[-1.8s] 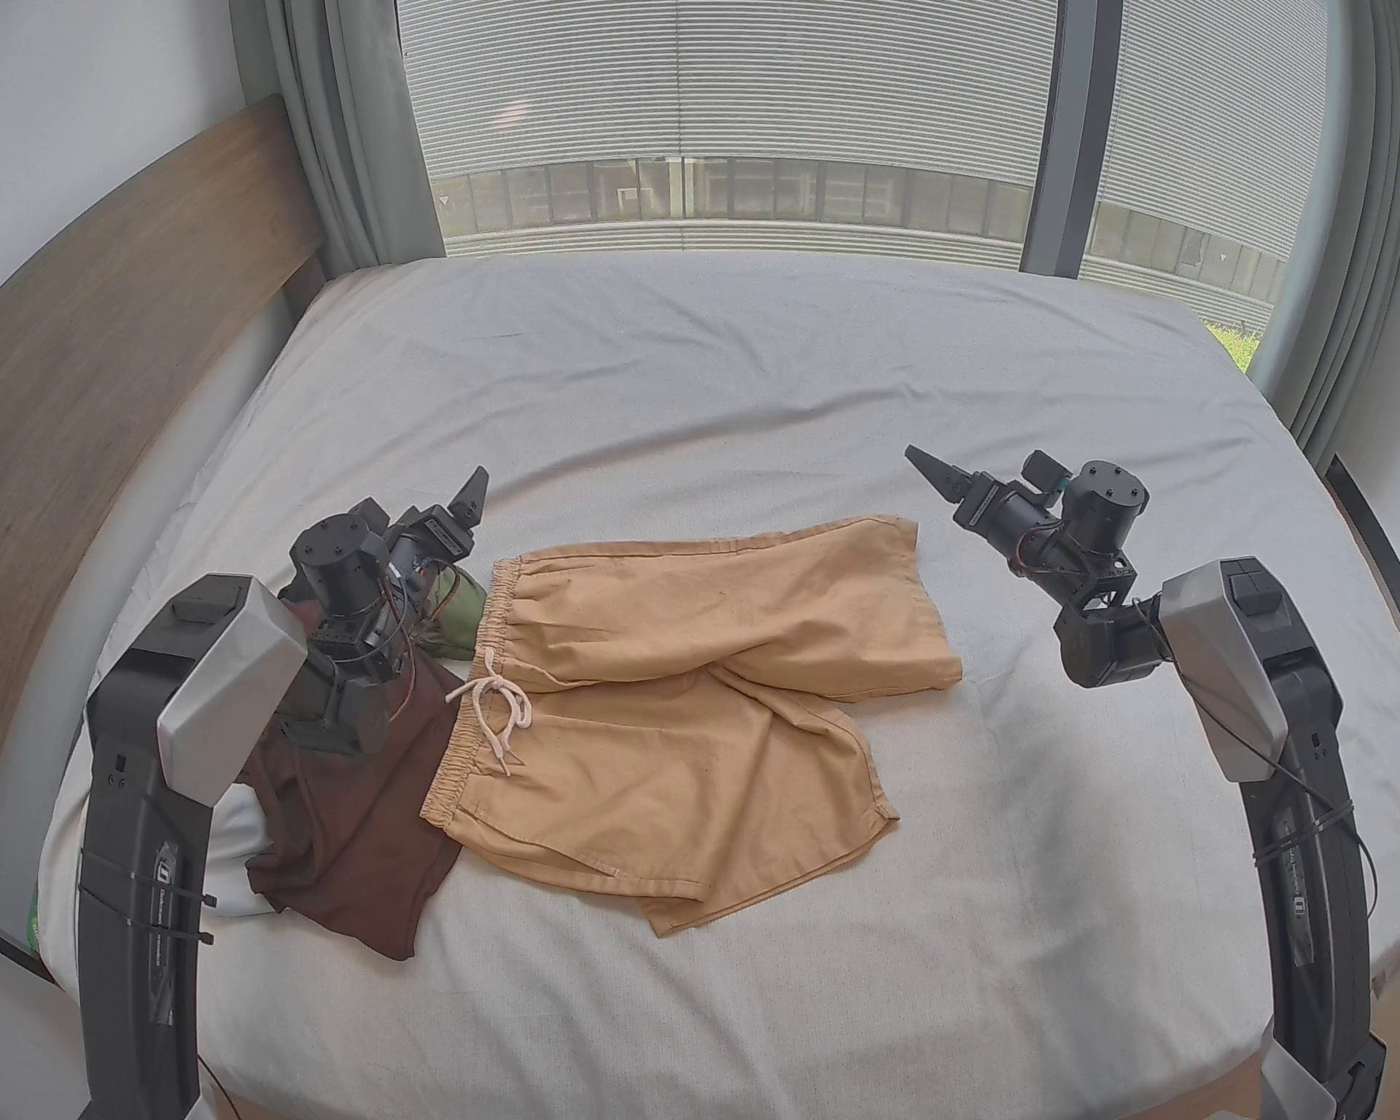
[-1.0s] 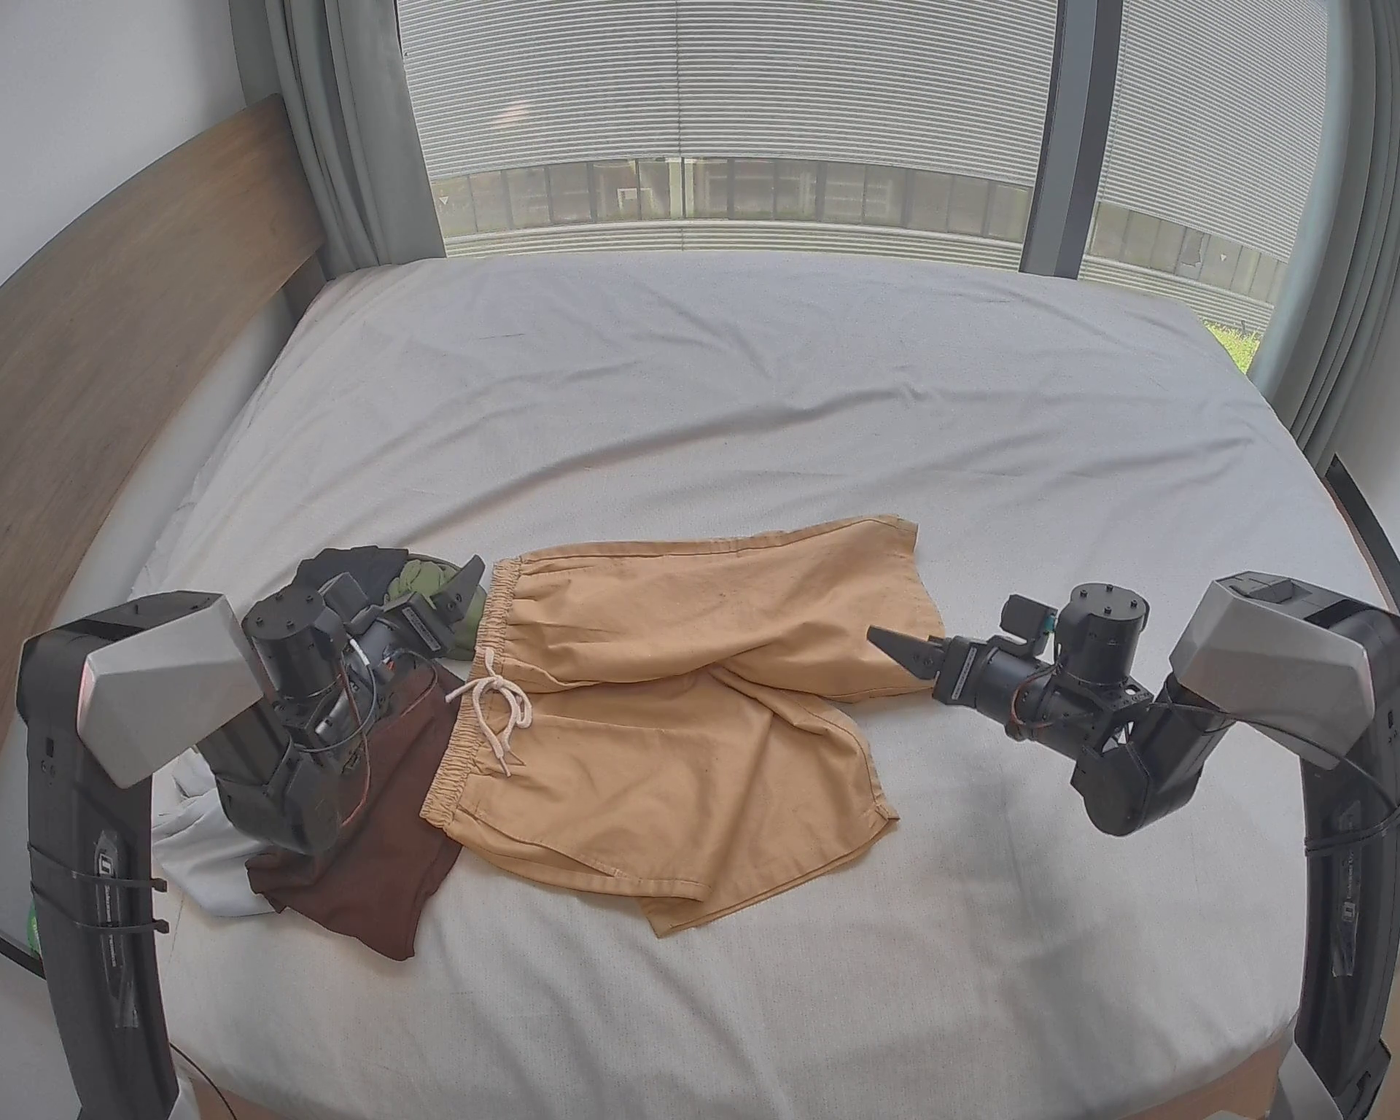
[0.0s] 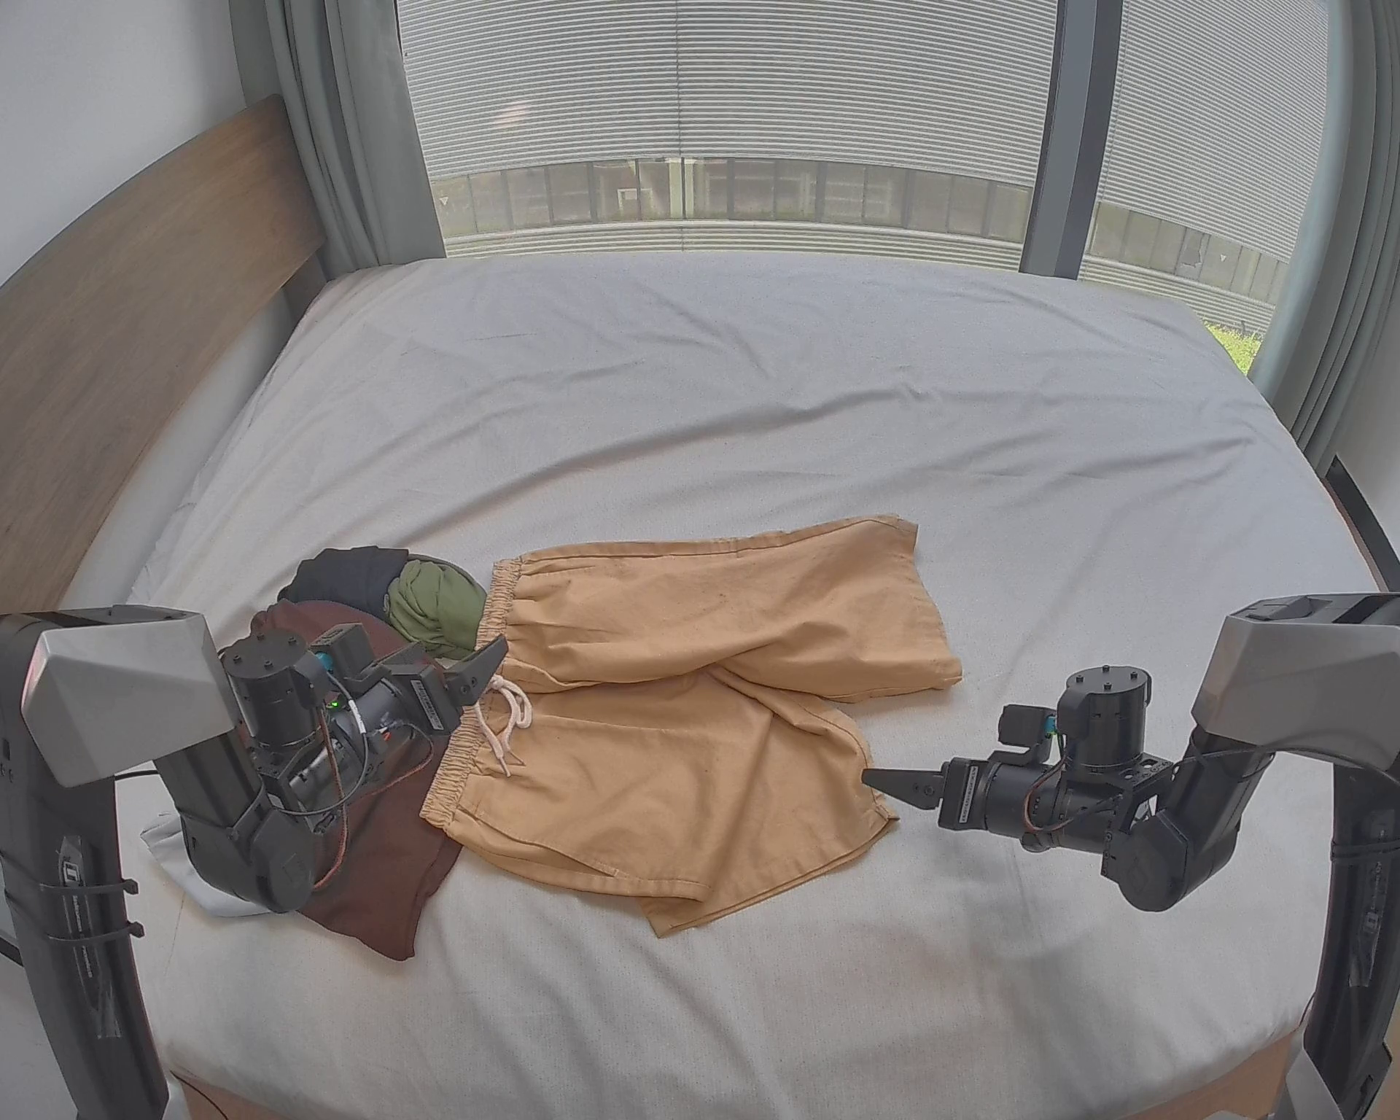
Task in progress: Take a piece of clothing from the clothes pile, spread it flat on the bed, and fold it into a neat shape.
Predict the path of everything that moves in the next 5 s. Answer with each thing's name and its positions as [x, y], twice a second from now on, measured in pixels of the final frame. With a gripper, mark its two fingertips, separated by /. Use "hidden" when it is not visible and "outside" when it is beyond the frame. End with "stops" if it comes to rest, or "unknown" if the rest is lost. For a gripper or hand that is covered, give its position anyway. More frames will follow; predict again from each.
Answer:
robot's left gripper: [420, 643]/[499, 640] [431, 653]/[511, 654] [434, 654]/[515, 655] [435, 654]/[515, 655] [437, 656]/[517, 657] [441, 663]/[521, 665] stops
robot's right gripper: [868, 767]/[933, 769] [850, 819]/[916, 821] [809, 828]/[874, 839] [789, 816]/[853, 831] [852, 810]/[855, 811] [911, 764]/[914, 765] [930, 740]/[932, 740] [902, 731]/[960, 755] [862, 808]/[930, 828] [847, 857]/[921, 875] [840, 870]/[915, 886]

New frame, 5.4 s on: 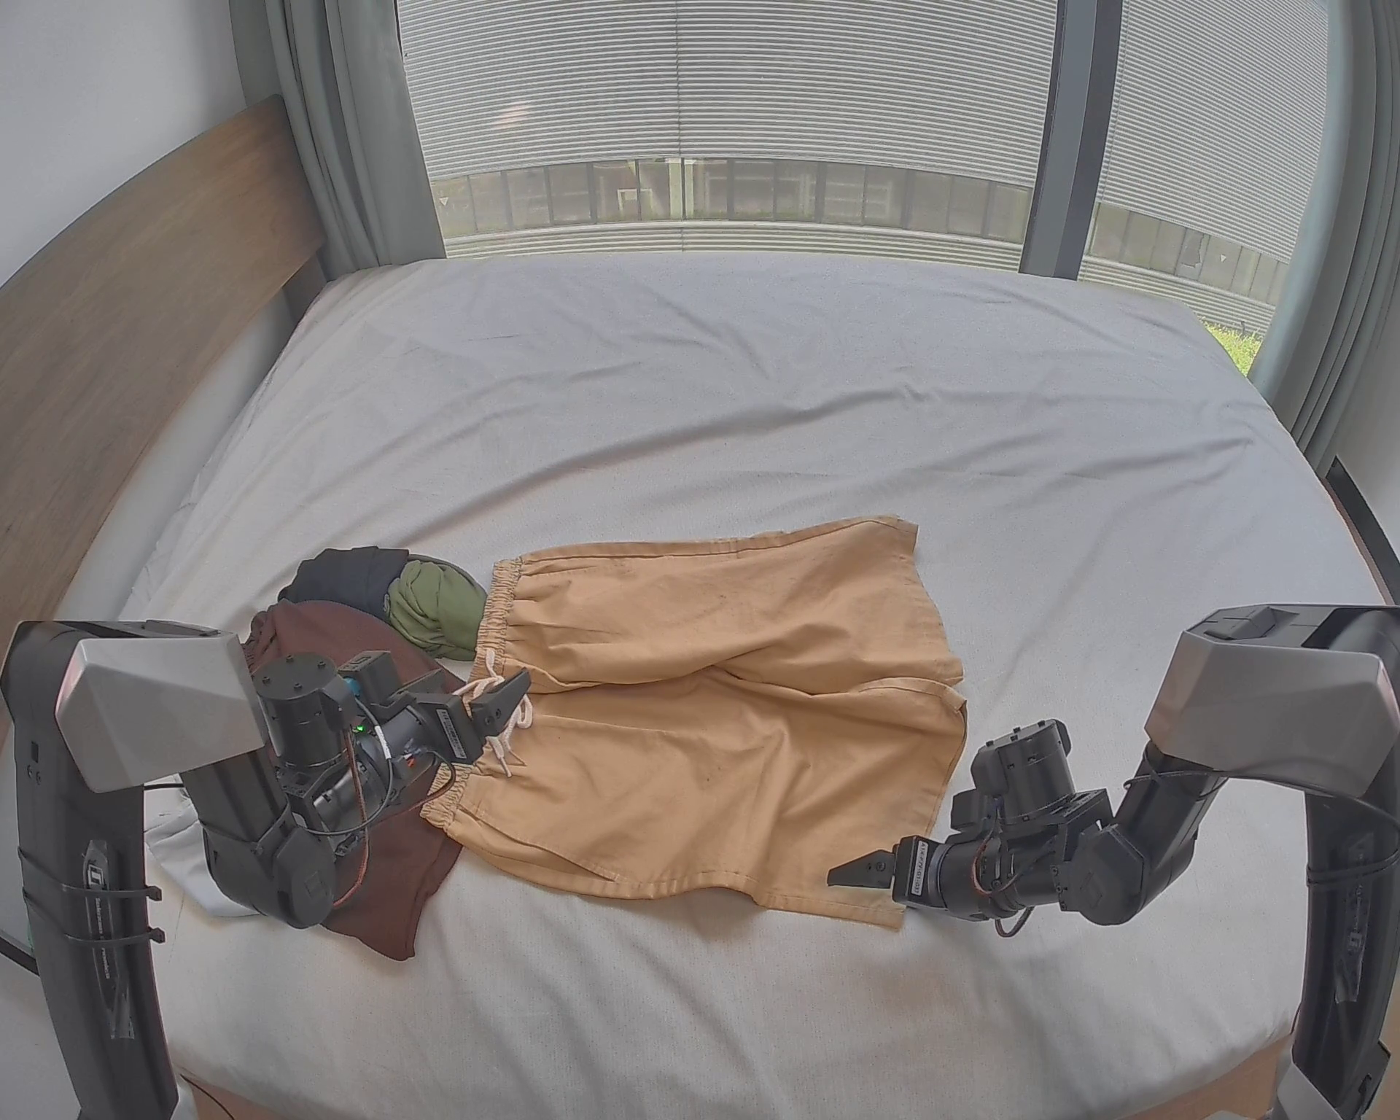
tan drawstring shorts: [717, 717] [717, 717] [719, 719] [720, 721] [720, 723] [720, 724] [720, 724] [720, 724] [727, 730] [733, 740] [736, 753]
robot's left gripper: [443, 672]/[524, 674] [443, 671]/[524, 673] [443, 671]/[524, 673] [439, 684]/[518, 685] [419, 741]/[496, 734] [418, 771]/[493, 760] [421, 801]/[494, 790] [450, 809]/[469, 806] [459, 801]/[465, 801] [458, 851]/[464, 851] [449, 893]/[455, 893]
robot's right gripper: [832, 872]/[907, 893] [825, 856]/[898, 882] [852, 877]/[883, 887] [880, 892]/[884, 893] [898, 899]/[902, 900] [905, 890]/[909, 891] [905, 891]/[909, 893] [906, 891]/[910, 892] [938, 901]/[941, 902] [978, 923]/[982, 923] [990, 948]/[994, 948]

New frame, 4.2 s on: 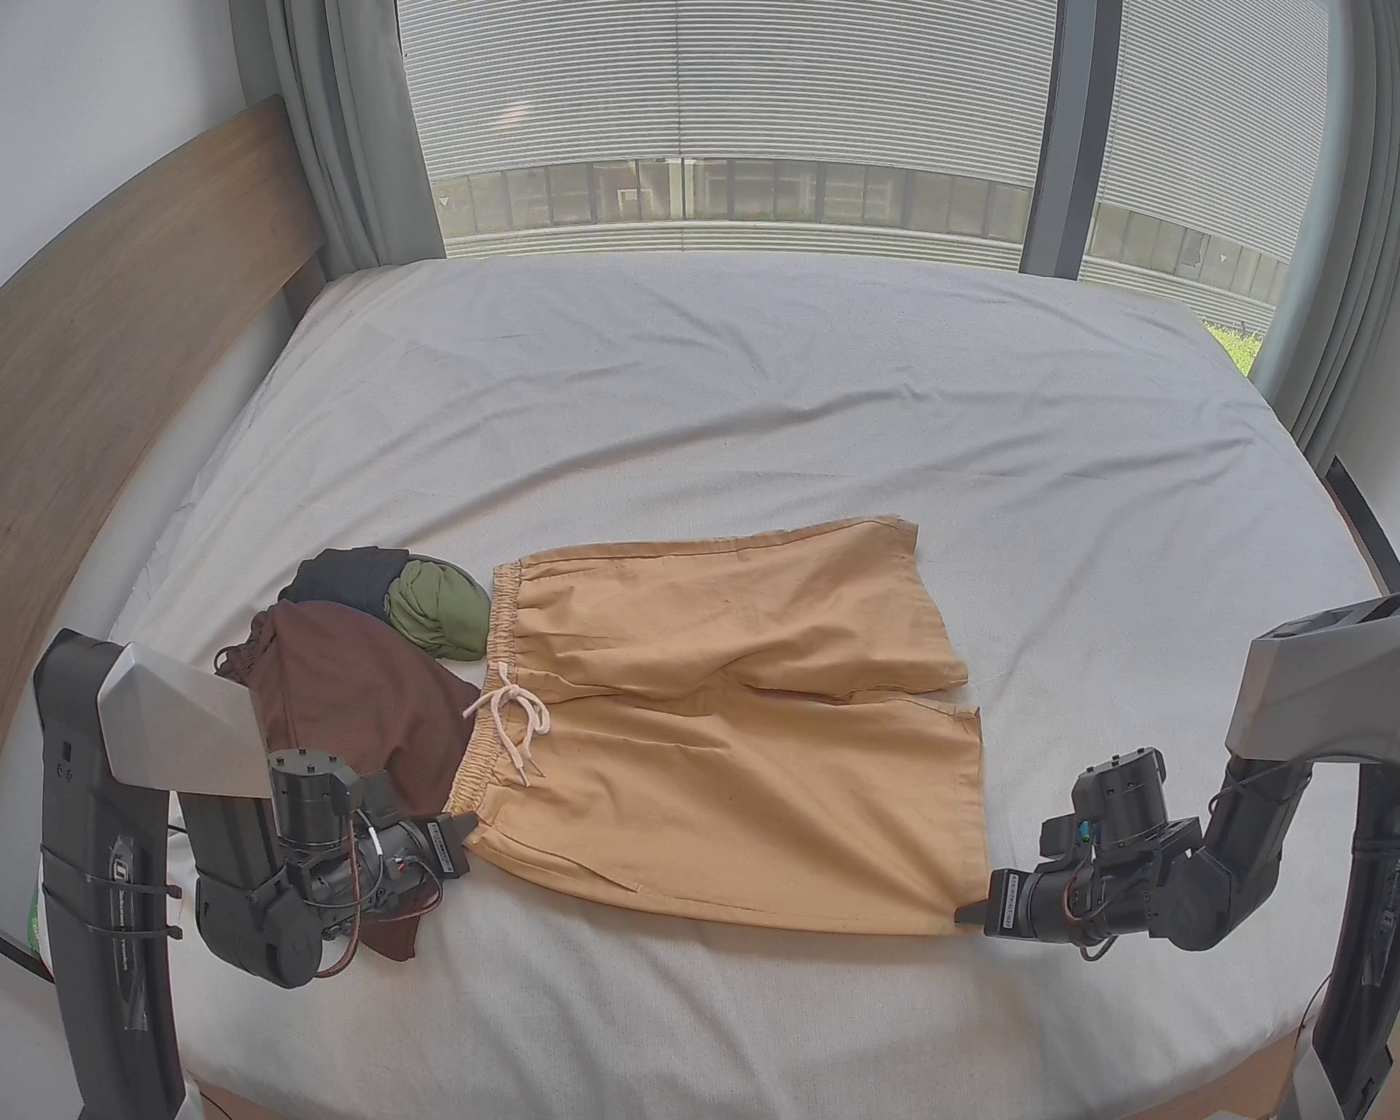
tan drawstring shorts: [731, 733] [734, 746] [737, 758] [739, 768] [739, 768] [739, 768] [739, 768] [739, 768] [741, 776] [739, 791] [736, 788]
robot's left gripper: [463, 813]/[469, 813] [451, 874]/[457, 875] [448, 898]/[455, 899] [416, 895]/[496, 901] [440, 898]/[491, 901] [463, 900]/[469, 900] [464, 899]/[470, 899] [463, 899]/[469, 899] [462, 911]/[467, 911] [446, 946]/[452, 947] [443, 962]/[449, 963]
robot's right gripper: [961, 909]/[965, 909] [984, 936]/[989, 937] [989, 945]/[994, 945] [953, 937]/[1021, 938] [948, 942]/[1021, 943] [945, 934]/[1017, 935] [936, 945]/[1009, 945] [970, 952]/[974, 952] [985, 959]/[989, 959] [998, 980]/[1002, 979] [1007, 984]/[1010, 983]

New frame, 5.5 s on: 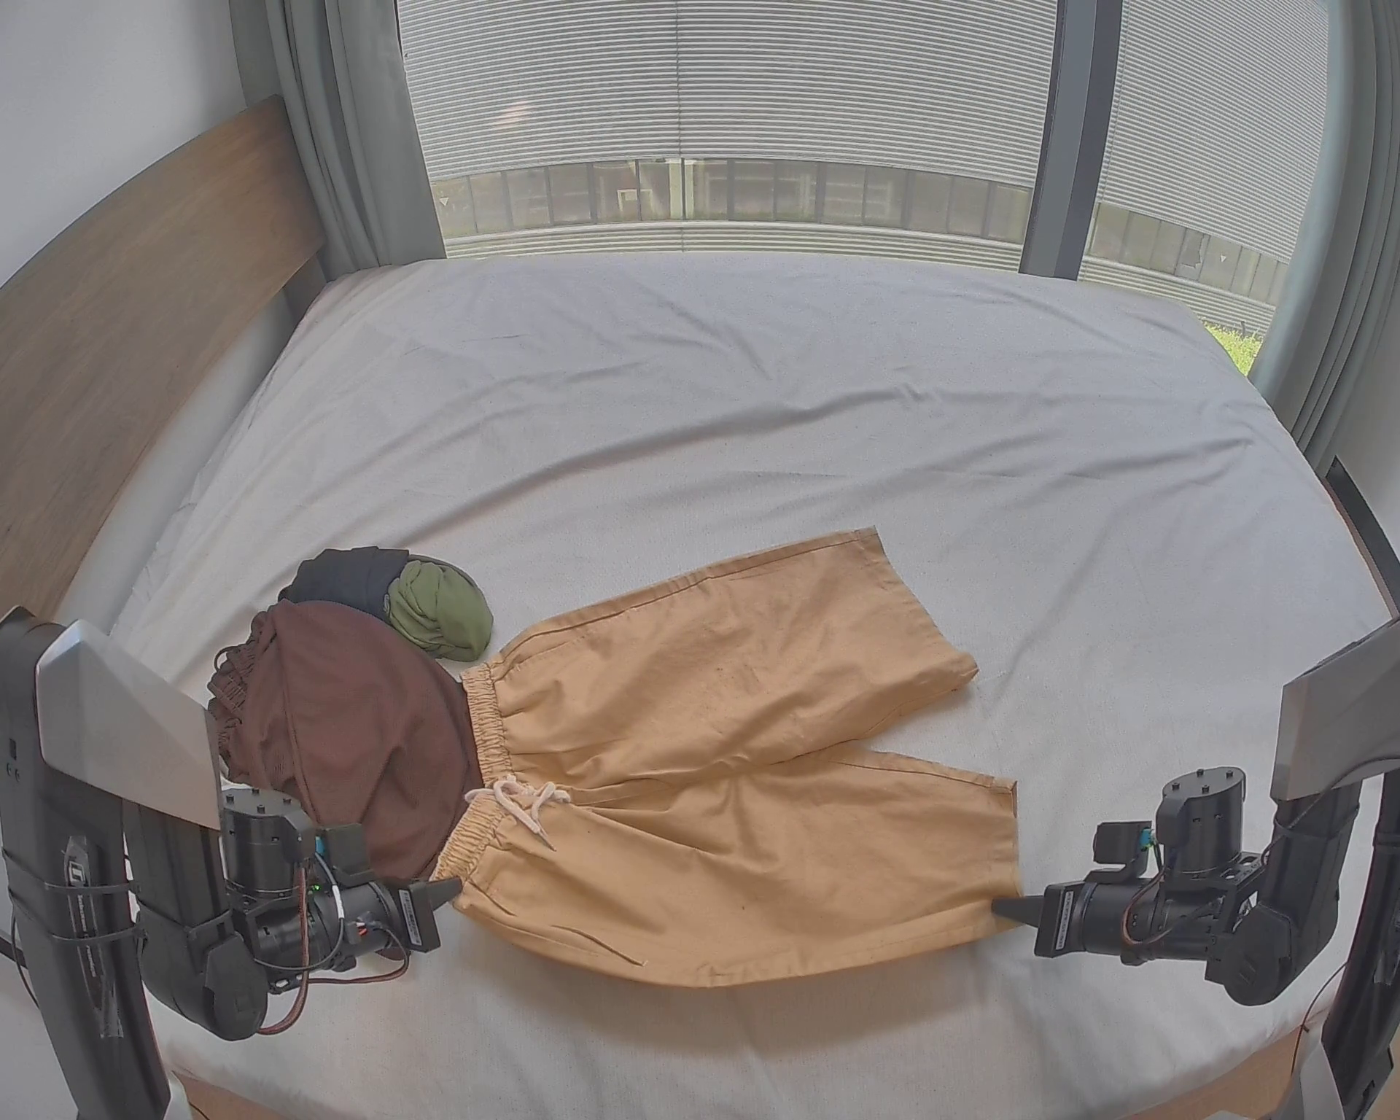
tan drawstring shorts: [733, 770] [734, 749] [737, 725] [742, 713] [745, 703] [742, 687] [739, 676] stops
robot's left gripper: [450, 884]/[456, 885] [465, 838]/[471, 838] [474, 799]/[480, 798] [473, 778]/[478, 776] [469, 754]/[474, 752] [470, 731]/[475, 729] [471, 713]/[476, 711] [468, 698]/[473, 695] [474, 683]/[479, 680] [468, 682]/[472, 679] [458, 682]/[463, 678]
robot's right gripper: [997, 902]/[1001, 902] [1001, 834]/[1004, 834] [1002, 747]/[1005, 747] [997, 694]/[999, 695] [981, 641]/[984, 641] [968, 578]/[971, 579] [956, 536]/[960, 537] [939, 523]/[942, 524] [926, 517]/[929, 518] [916, 523]/[919, 524] [910, 535]/[913, 536]

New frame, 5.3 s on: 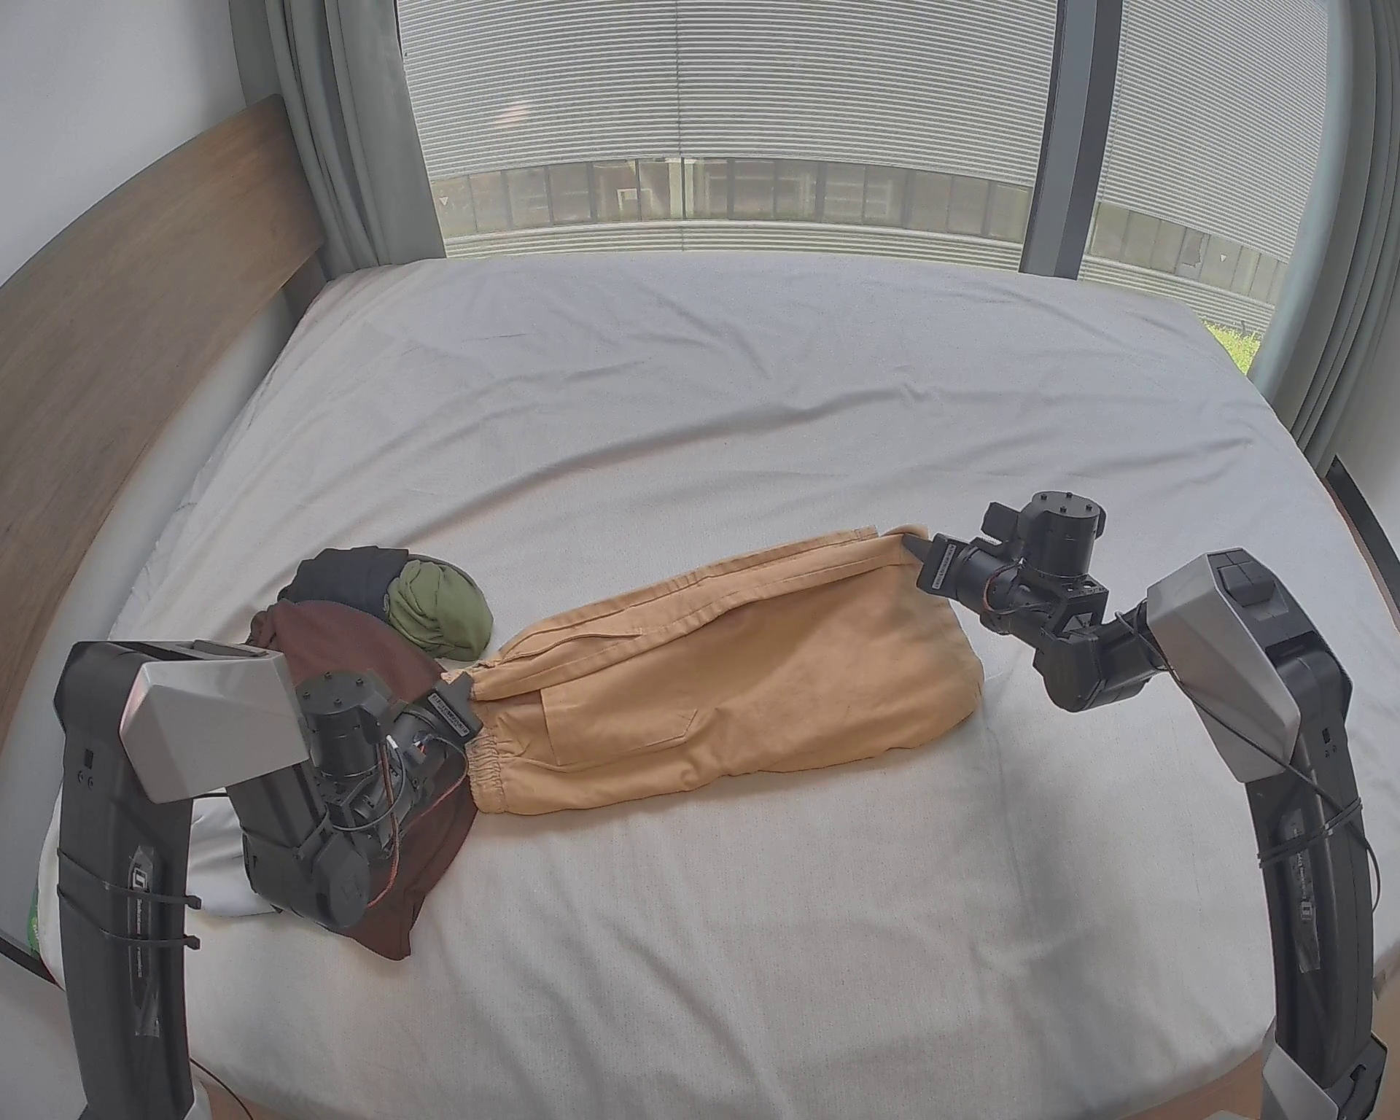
robot's left gripper: [455, 683]/[463, 677] [421, 689]/[482, 643] [422, 689]/[485, 642] [453, 700]/[527, 662] [448, 705]/[532, 683] stops
robot's right gripper: [910, 534]/[913, 535] [874, 499]/[936, 519] [864, 541]/[928, 561] [872, 599]/[939, 619] [887, 645]/[952, 668] [882, 704]/[948, 726] [870, 719]/[936, 740] [828, 711]/[891, 736] [809, 698]/[869, 727] [807, 692]/[863, 725] [832, 713]/[840, 719]

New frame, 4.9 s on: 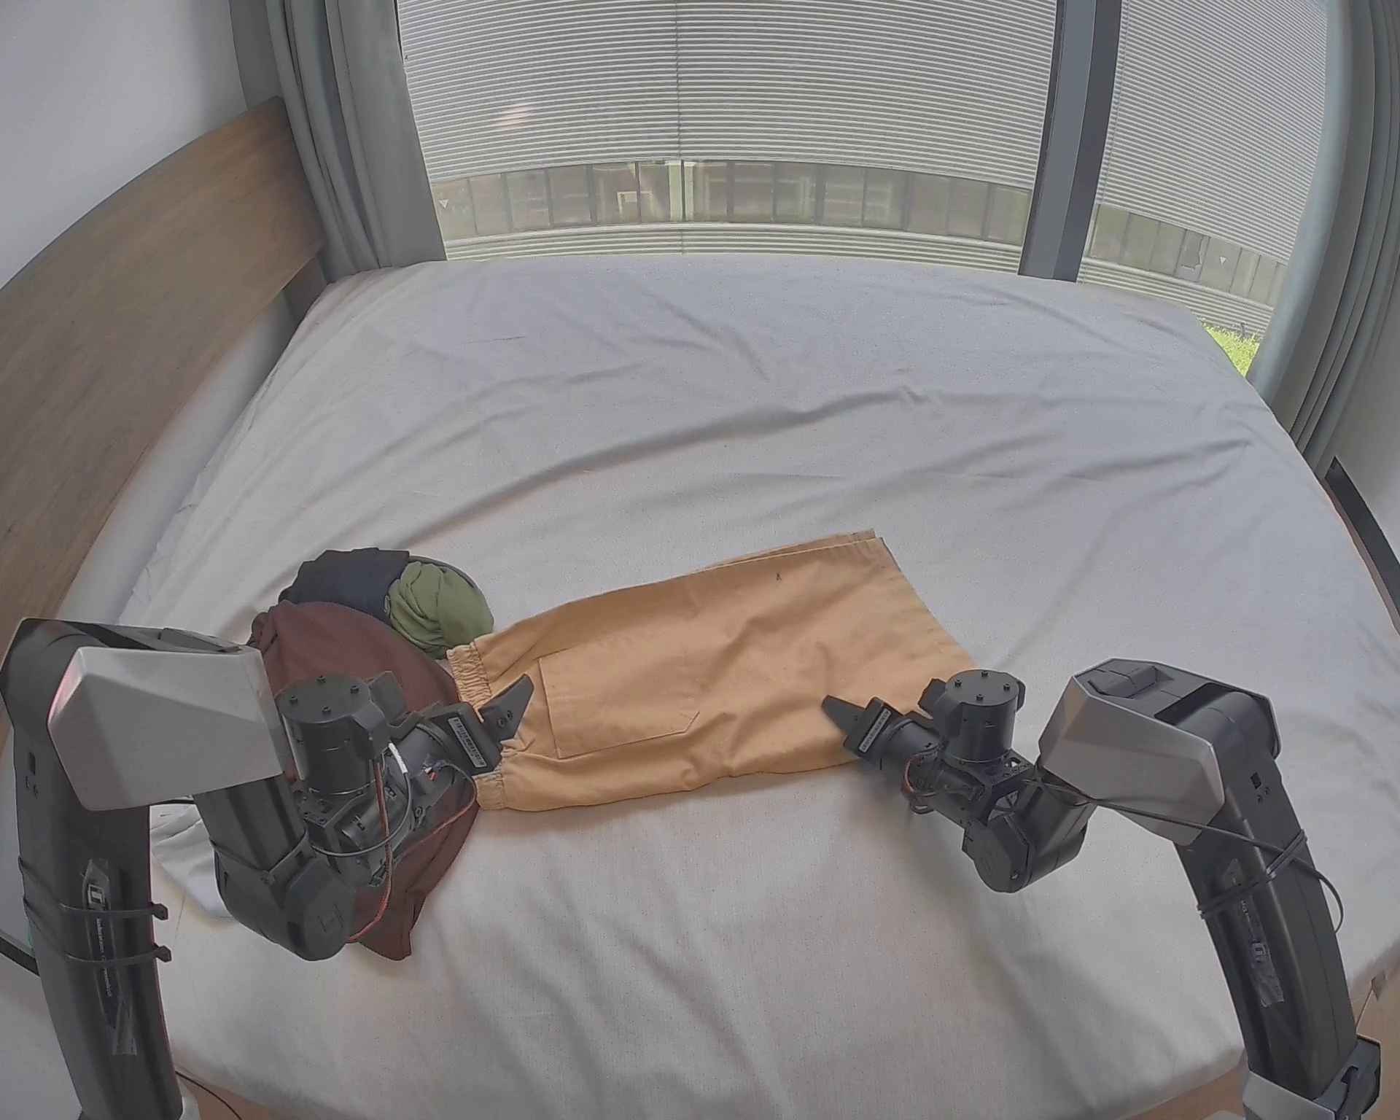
tan drawstring shorts: [724, 676] [742, 696] [760, 716] [794, 761] [821, 792] stops
robot's left gripper: [442, 704]/[525, 680] [443, 705]/[525, 681] [433, 699]/[515, 674] [424, 692]/[504, 666] [423, 694]/[504, 668] [440, 702]/[518, 671] [461, 730]/[541, 700] [485, 783]/[563, 753] [514, 809]/[586, 774] [549, 823]/[621, 788] [583, 816]/[654, 781]
robot's right gripper: [825, 704]/[849, 720] [848, 717]/[852, 719] [882, 756]/[886, 758] [929, 811]/[934, 812] [961, 861]/[966, 862] [928, 890]/[1001, 906] [895, 929]/[975, 929] [852, 827]/[928, 834] [854, 826]/[930, 835] [849, 838]/[926, 846] [850, 836]/[926, 844]

